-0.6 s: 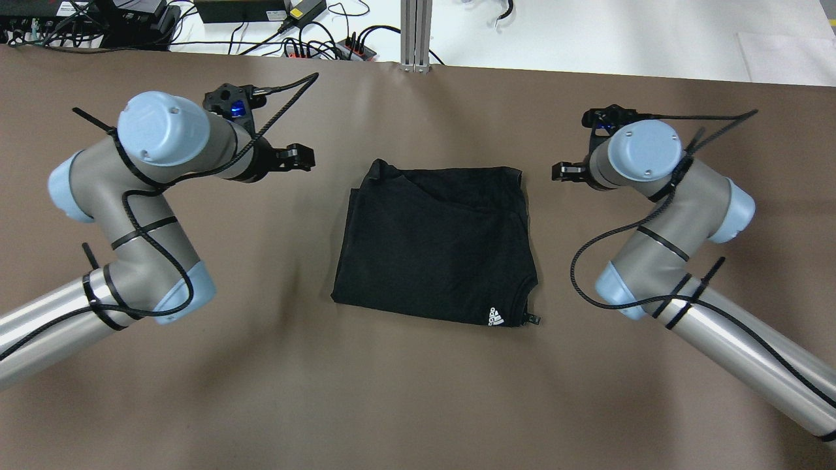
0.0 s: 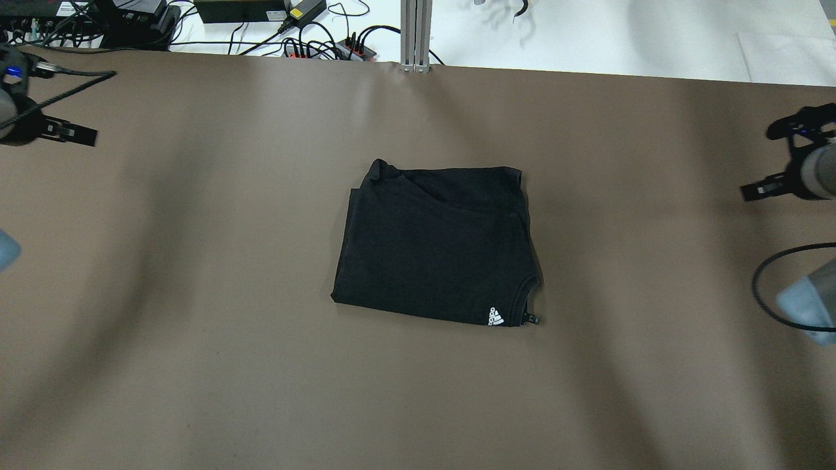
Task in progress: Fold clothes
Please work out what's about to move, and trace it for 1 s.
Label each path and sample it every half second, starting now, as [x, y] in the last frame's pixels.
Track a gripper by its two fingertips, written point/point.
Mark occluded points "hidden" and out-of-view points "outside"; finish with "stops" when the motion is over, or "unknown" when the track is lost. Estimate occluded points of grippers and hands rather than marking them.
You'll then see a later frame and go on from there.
robot's left gripper: [38, 126]/[92, 138] outside outside
robot's right gripper: [755, 188]/[810, 172] outside outside

